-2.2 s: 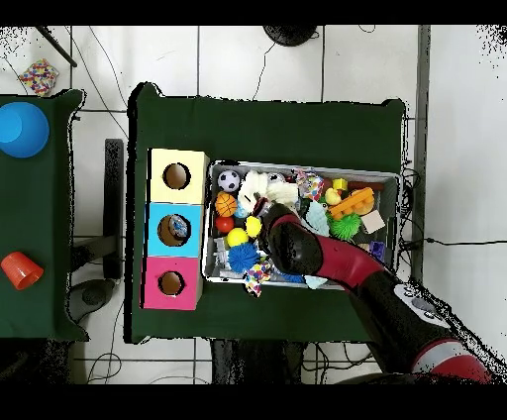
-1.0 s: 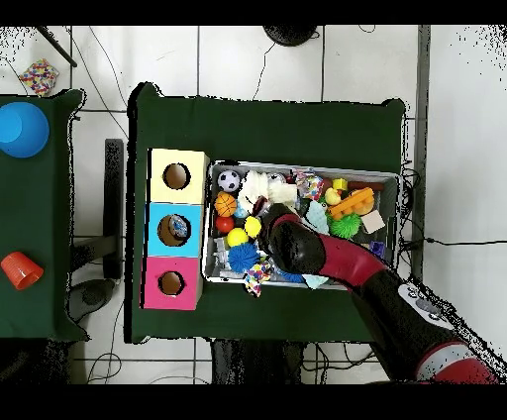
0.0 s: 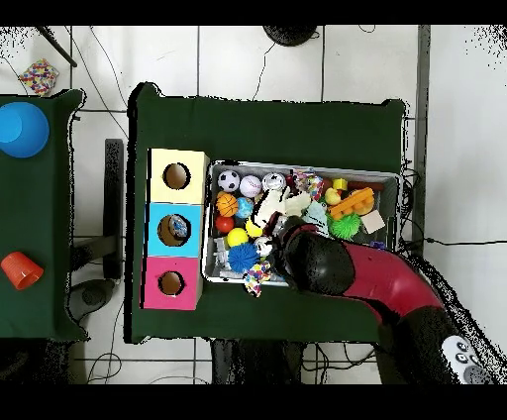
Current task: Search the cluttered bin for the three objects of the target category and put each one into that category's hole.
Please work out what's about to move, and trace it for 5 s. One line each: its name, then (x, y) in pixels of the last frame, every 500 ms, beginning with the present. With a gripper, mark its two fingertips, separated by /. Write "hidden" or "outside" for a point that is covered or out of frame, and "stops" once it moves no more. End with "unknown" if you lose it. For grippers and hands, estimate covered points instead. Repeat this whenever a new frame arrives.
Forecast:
cream knitted cloth: (276, 211) (271, 226) (272, 239) (271, 243) (267, 246) stops
gripper: (286, 217)/(286, 217) (268, 234)/(268, 234) (276, 245)/(276, 245) (276, 247)/(279, 247) (272, 245)/(289, 249) (277, 243)/(293, 247) (281, 232)/(298, 235) (282, 220)/(299, 223) (300, 200)/(318, 205) (312, 200)/(329, 204) (317, 196)/(333, 201)

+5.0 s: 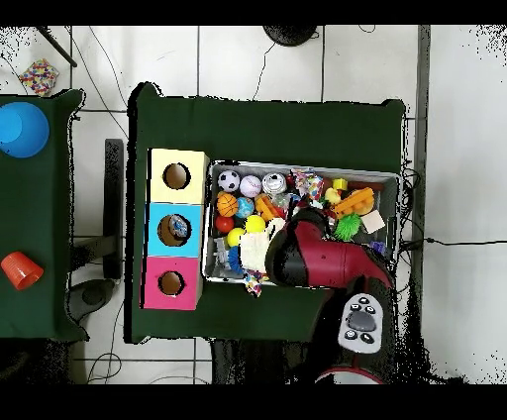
multicolored polka-dot cloth: (308, 185) (307, 184) (300, 183) (293, 182) (298, 183) stops
gripper: (317, 196)/(333, 201) (327, 195)/(342, 201) (325, 187)/(339, 194) (294, 190)/(307, 196) (272, 194)/(285, 200) (268, 205)/(282, 211) (272, 219)/(287, 224) (277, 226)/(292, 232) (290, 222)/(305, 228) (303, 213)/(318, 219) (318, 209)/(332, 217)

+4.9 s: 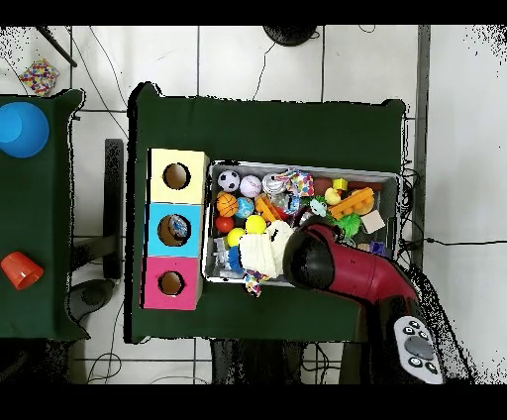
gripper: (317, 209)/(331, 217) (314, 204)/(328, 212) (303, 199)/(317, 207) (299, 198)/(313, 206) (289, 202)/(301, 211) (271, 208)/(283, 217) (265, 213)/(276, 223) (269, 214)/(280, 224) (271, 217)/(282, 227) (277, 214)/(288, 224) (287, 210)/(298, 220)

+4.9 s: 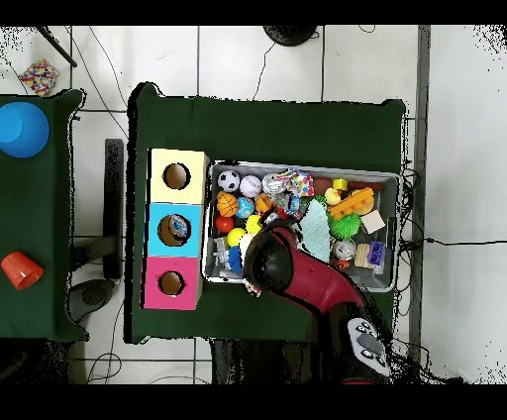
gripper: (282, 211)/(294, 221) (297, 209)/(308, 220) (305, 207)/(316, 218) (307, 205)/(317, 216) (302, 202)/(312, 213) (299, 200)/(309, 211) (294, 195)/(304, 206) (292, 194)/(302, 205) (289, 197)/(299, 208) (291, 208)/(300, 218) (294, 208)/(303, 218)

